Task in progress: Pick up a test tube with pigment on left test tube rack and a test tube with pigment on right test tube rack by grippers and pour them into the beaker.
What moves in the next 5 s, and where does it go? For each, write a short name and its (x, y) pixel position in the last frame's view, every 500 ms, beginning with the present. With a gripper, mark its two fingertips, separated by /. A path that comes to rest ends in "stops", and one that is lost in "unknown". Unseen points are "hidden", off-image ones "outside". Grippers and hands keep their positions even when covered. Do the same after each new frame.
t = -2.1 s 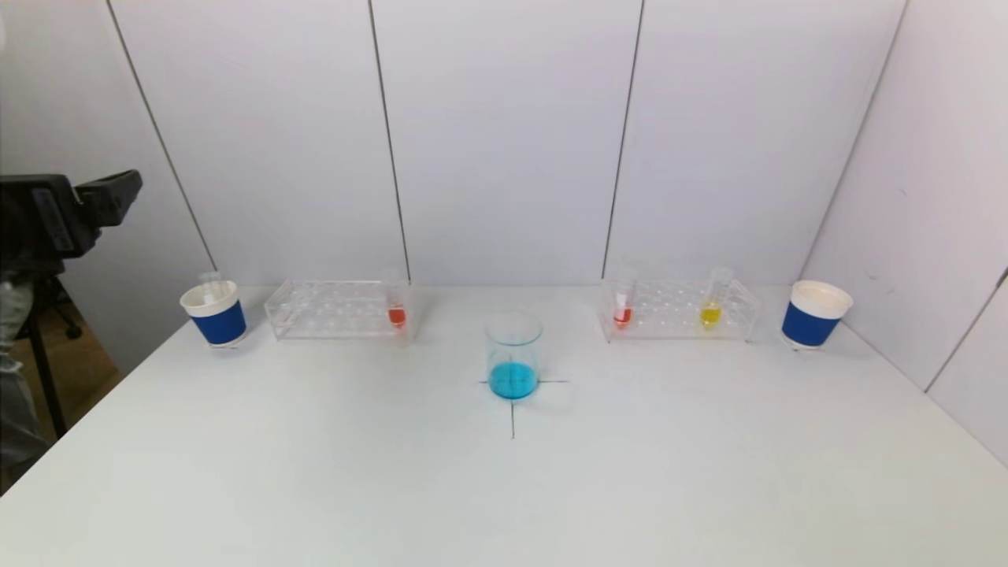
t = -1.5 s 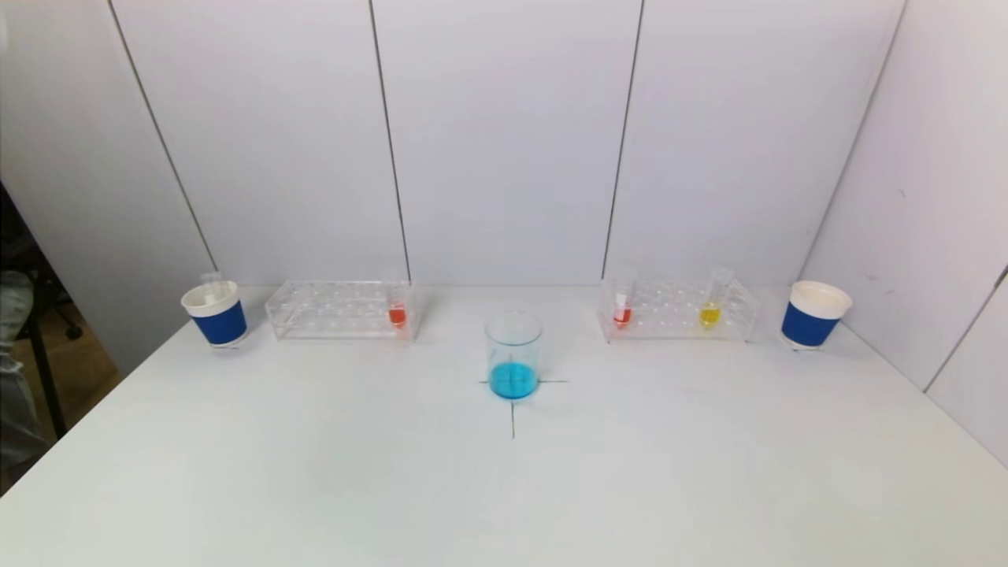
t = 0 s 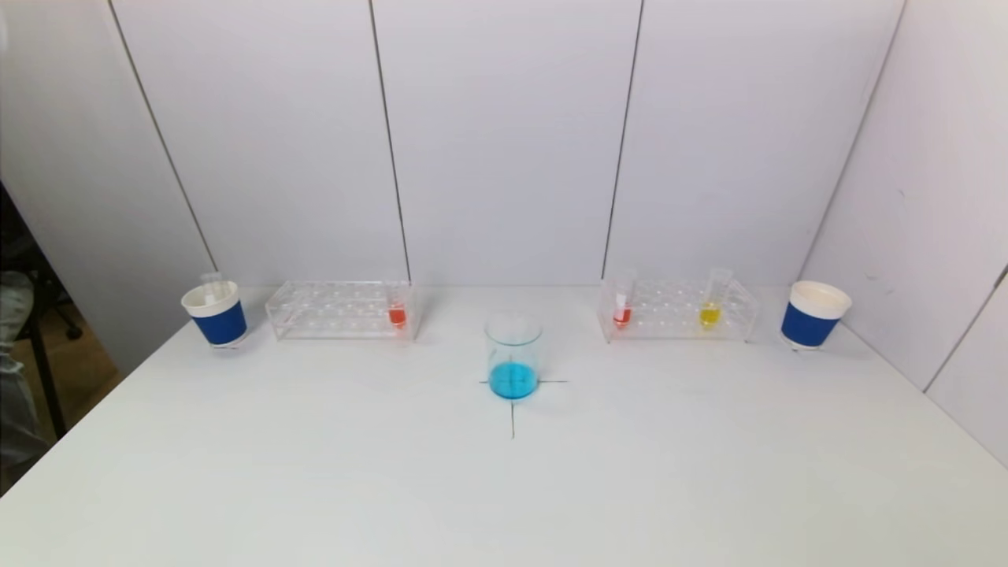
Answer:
robot's right gripper: outside outside outside outside outside outside/(962, 444) outside outside (874, 183)/(982, 190) (745, 194)/(838, 199) (673, 233)/(754, 237)

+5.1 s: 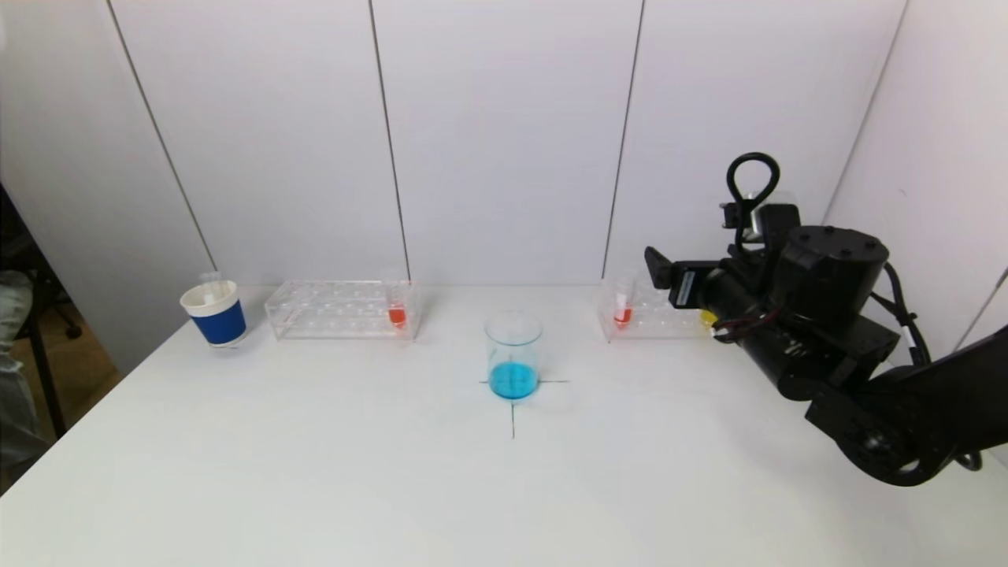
robot's right gripper: (662, 242)/(740, 246) (630, 273)/(702, 275) (615, 279)/(682, 281) (604, 282)/(668, 285) (603, 278)/(665, 281) (602, 275)/(662, 279) (600, 274)/(660, 277) (598, 276)/(658, 278) (599, 275)/(658, 278) (617, 276)/(640, 277) (621, 276)/(636, 277)

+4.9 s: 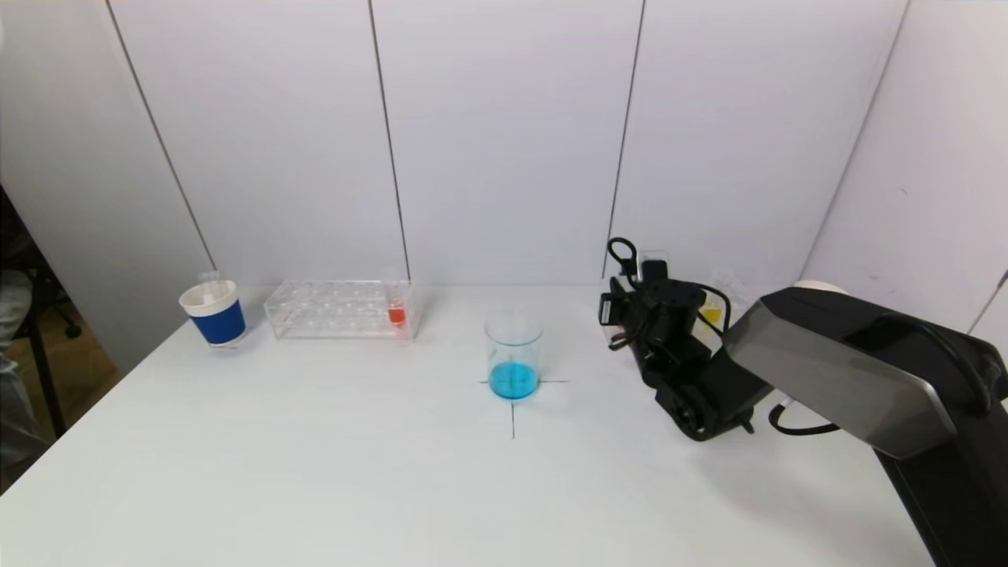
test tube with red pigment: (624, 301) (624, 300) (625, 290) (631, 251) (637, 213) (624, 188) (578, 193) (551, 209) (543, 232) (539, 252) (530, 267)
robot's right gripper: (621, 276)/(636, 277) (621, 276)/(636, 276) (624, 267)/(639, 267) (632, 242)/(648, 242) (638, 201)/(656, 201) (621, 154)/(639, 152) (564, 165)/(580, 158) (526, 181)/(538, 169) (524, 216)/(531, 201) (521, 245)/(524, 229) (511, 266)/(512, 250)

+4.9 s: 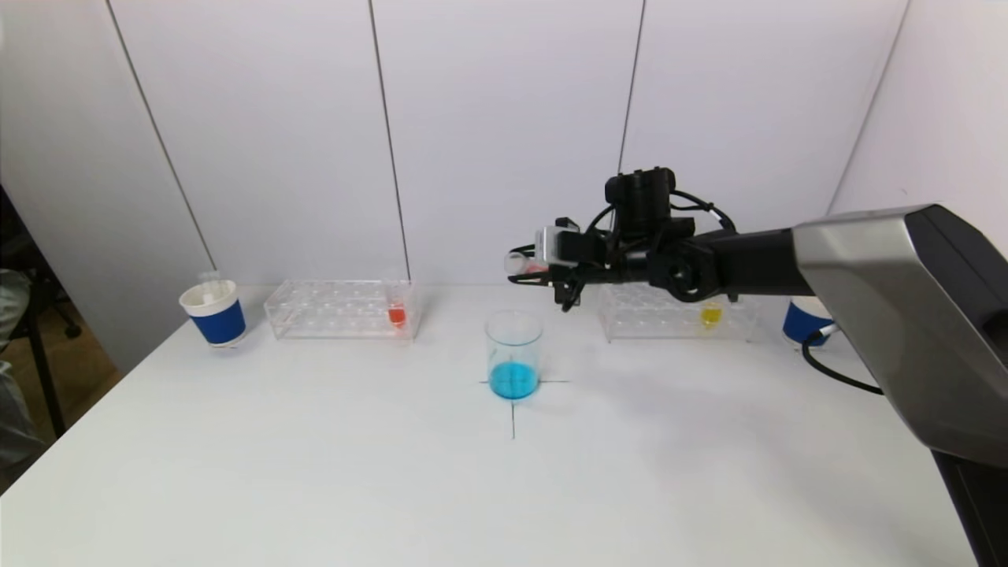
robot's right gripper: (512, 264)/(513, 248) (510, 274)/(510, 257) (511, 272)/(510, 255) (511, 272)/(509, 255) (520, 273)/(516, 257) (527, 273)/(523, 258) (530, 275)/(524, 260) (530, 275)/(523, 261) (530, 275)/(522, 262) (526, 269)/(517, 257) (525, 263)/(516, 251)

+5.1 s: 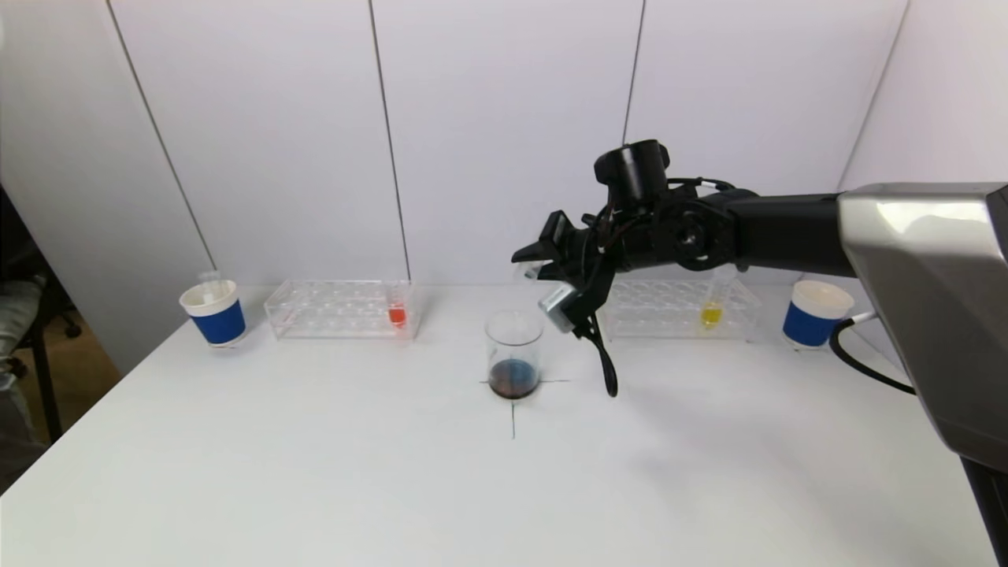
test tube with red pigment: (537, 258) (535, 248) (548, 216) (595, 167) (655, 125) (728, 121) (810, 127) (856, 152) (852, 183) (835, 214) (828, 239)
robot's right gripper: (526, 263)/(516, 251) (521, 254)/(515, 238) (535, 215)/(533, 196) (579, 154)/(585, 136) (641, 95)/(656, 82) (716, 93)/(734, 86) (809, 93)/(829, 91) (851, 120)/(871, 120) (844, 155)/(863, 155) (829, 190)/(847, 191) (826, 215)/(843, 217)

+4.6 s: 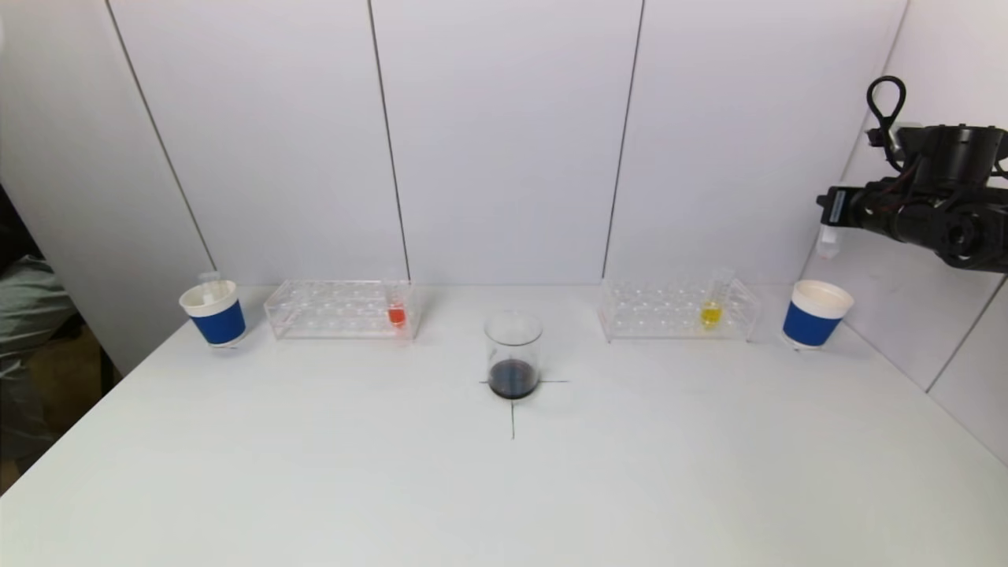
test tube with red pigment: (832, 221) (828, 243) (824, 266) (819, 282) (819, 288) (819, 290) (817, 293) (810, 304) stops
robot's right gripper: (828, 194)/(846, 195) (825, 220)/(842, 222) (820, 240)/(837, 242) (817, 255)/(833, 257) (817, 261)/(833, 263) (816, 264)/(833, 266) (810, 257)/(845, 261) (795, 257)/(860, 264) (797, 247)/(864, 253) (777, 242)/(850, 245) (806, 271)/(894, 270)

